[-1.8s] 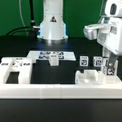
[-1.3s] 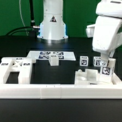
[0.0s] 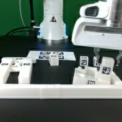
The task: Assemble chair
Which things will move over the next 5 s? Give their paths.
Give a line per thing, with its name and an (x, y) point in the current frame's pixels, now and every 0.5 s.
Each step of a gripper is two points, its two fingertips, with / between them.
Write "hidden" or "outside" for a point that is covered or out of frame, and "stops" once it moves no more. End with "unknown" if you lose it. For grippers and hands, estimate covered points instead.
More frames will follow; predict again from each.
white chair seat: (92, 77) (85, 76) (87, 78) stops
white chair leg: (106, 70) (98, 69) (100, 71) stops
gripper: (102, 63)/(113, 64) (97, 62)/(108, 64) (90, 56)/(111, 61) (74, 39)/(97, 43) (68, 44)/(91, 46) (51, 50)/(72, 52) (47, 58)/(66, 60) (45, 59)/(63, 60) (45, 56)/(63, 57) (45, 59)/(62, 59) (47, 59)/(64, 59)

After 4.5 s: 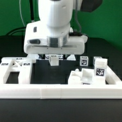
white chair leg: (54, 60) (54, 60) (54, 60) (55, 57) (57, 51) (60, 46) (62, 46) (64, 48) (65, 51) (67, 53) (69, 55)
gripper: (45, 59)/(62, 59) (47, 59)/(64, 59) (46, 60)/(63, 60) (51, 60)/(58, 60) (54, 45)/(62, 45) (55, 47)/(64, 47) (58, 42)/(67, 42) (59, 44)/(69, 44) (59, 45)/(69, 45) (61, 45)/(71, 45) (61, 45)/(72, 46)

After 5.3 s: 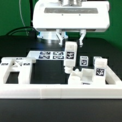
white chair leg: (70, 57) (75, 60) (78, 63) (78, 64) (77, 67) (76, 67) stops
gripper: (68, 47)/(79, 47) (72, 51)/(83, 51) (74, 53)/(85, 53) (73, 54)/(84, 54) (72, 58)/(83, 58) (72, 59)/(82, 59) (62, 55)/(86, 55) (58, 53)/(83, 53) (62, 56)/(87, 55) (62, 60)/(86, 59) (71, 60)/(81, 59)

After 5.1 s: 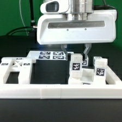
white chair seat: (87, 78) (88, 78) (93, 78) (94, 78) stops
white chair leg: (100, 71) (102, 71) (107, 70) (109, 70) stops
white chair leg: (76, 67) (76, 68) (81, 68) (85, 68) (85, 68) (84, 68) stops
gripper: (71, 60)/(81, 59) (71, 60)/(81, 60) (78, 60)/(85, 62) (85, 60)/(88, 62) (89, 60)/(88, 62) (86, 57)/(92, 62) (81, 58)/(96, 61) (77, 59)/(100, 60) (75, 60)/(100, 59) (73, 61)/(94, 59) (76, 62)/(92, 59)

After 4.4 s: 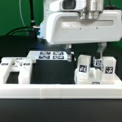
gripper: (73, 61)/(95, 59) (75, 61)/(92, 59) (79, 62)/(91, 59) (82, 62)/(88, 60) (82, 62)/(87, 60) (82, 62)/(91, 61) (80, 61)/(91, 62) (80, 61)/(90, 62) (81, 61)/(88, 62) (82, 61)/(86, 63) (81, 60)/(88, 65)

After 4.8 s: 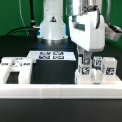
white chair seat: (95, 78) (95, 78) (94, 78) (94, 77) (94, 77) (93, 77) stops
white chair leg: (109, 70) (109, 70) (109, 70) (108, 69) (108, 69) (107, 68) (107, 68) (106, 68) stops
white chair leg: (85, 70) (85, 70) (85, 70) (85, 69) (84, 69) (84, 68) (83, 68) (83, 68) (82, 68) stops
gripper: (82, 60)/(86, 64) (80, 60)/(95, 65) (79, 61)/(100, 64) (75, 62)/(99, 63) (73, 63)/(97, 62) (69, 64)/(92, 63) (71, 63)/(93, 62) (77, 63)/(87, 63) (78, 63)/(88, 64) (79, 62)/(87, 64) (79, 62)/(84, 64)

